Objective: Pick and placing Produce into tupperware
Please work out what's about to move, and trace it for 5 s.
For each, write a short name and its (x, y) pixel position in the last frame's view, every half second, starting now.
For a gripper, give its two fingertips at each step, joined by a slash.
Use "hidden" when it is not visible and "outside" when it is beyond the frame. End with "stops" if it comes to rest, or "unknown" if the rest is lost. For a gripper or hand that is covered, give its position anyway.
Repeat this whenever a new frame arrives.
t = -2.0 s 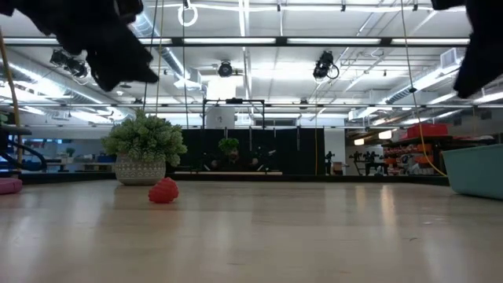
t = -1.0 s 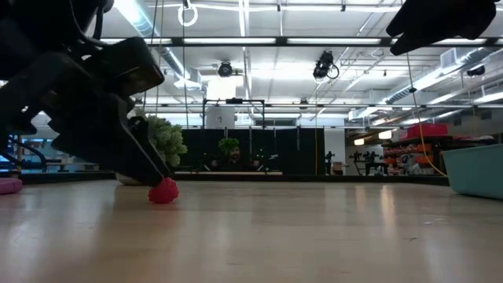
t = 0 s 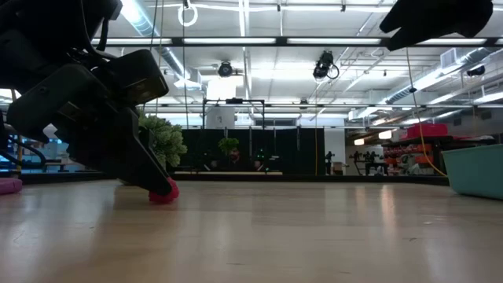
red raspberry: (163, 191) (215, 141) (357, 76) (465, 88) hidden hidden hidden hidden hidden hidden hidden
robot's left gripper: (173, 194)/(168, 194) (218, 148)/(217, 142) (357, 45)/(366, 34) (474, 89)/(493, 80) outside outside (432, 55)/(454, 39) outside outside outside outside
robot's right gripper: (384, 31)/(389, 49) (375, 0)/(380, 23) outside outside outside outside outside outside outside outside outside

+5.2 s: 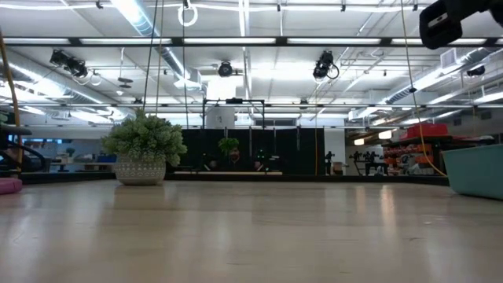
robot's left gripper: outside (158, 63)/(157, 48) (129, 57)/(128, 43) (121, 53)/(118, 40) (121, 57)/(119, 42) (123, 46)/(118, 29) (127, 48)/(121, 32) (127, 52)/(122, 37) (133, 73)/(127, 59) (132, 86)/(126, 75) (132, 86)/(127, 75)
robot's right gripper: outside outside outside outside outside outside outside outside outside/(446, 8) outside/(445, 14) outside/(441, 25)

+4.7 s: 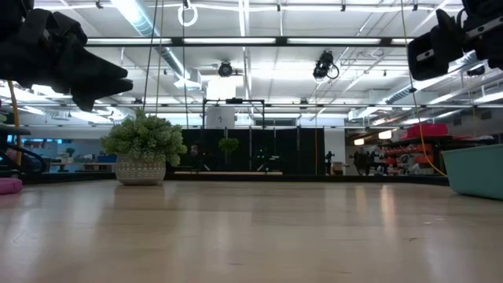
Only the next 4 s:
robot's right gripper: outside/(441, 10) outside/(436, 26) (471, 43)/(428, 76) (480, 79)/(437, 108) stops

